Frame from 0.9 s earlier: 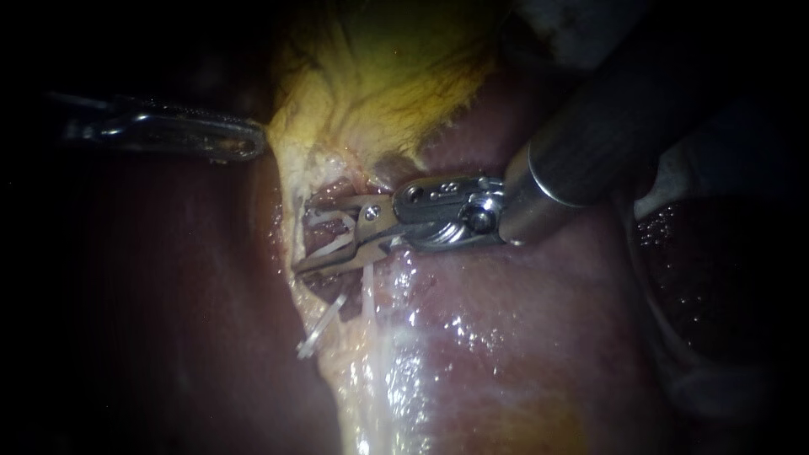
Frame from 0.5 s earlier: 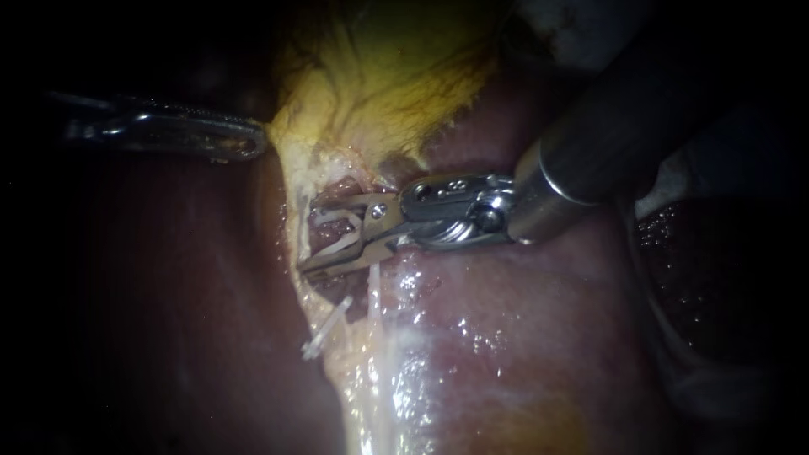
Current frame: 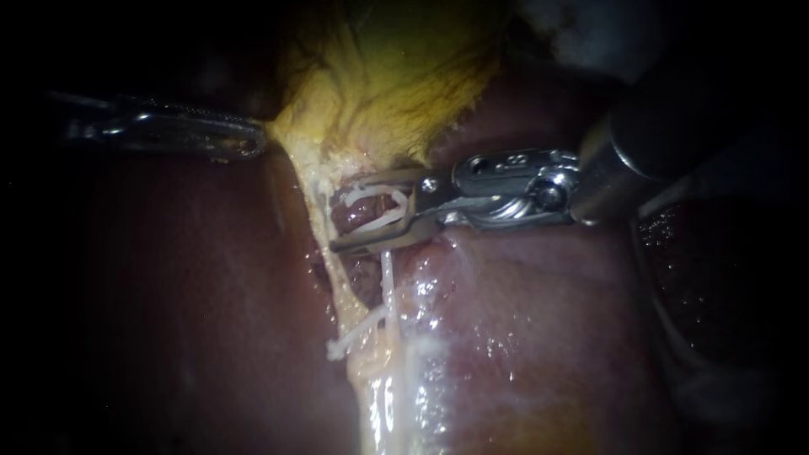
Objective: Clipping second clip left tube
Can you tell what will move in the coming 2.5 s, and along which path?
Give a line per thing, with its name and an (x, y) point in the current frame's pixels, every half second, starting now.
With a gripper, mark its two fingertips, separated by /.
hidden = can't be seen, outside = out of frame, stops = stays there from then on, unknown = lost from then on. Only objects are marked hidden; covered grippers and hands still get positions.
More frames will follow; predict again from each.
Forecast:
white surgical clip: (374, 212) (377, 244) (378, 267) (373, 276) (356, 305) (356, 322)
right gripper: (341, 185)/(331, 248) (344, 217)/(334, 283) (344, 250)/(342, 304) (339, 265)/(340, 312) (322, 292)/(327, 344) (324, 315)/(334, 364)

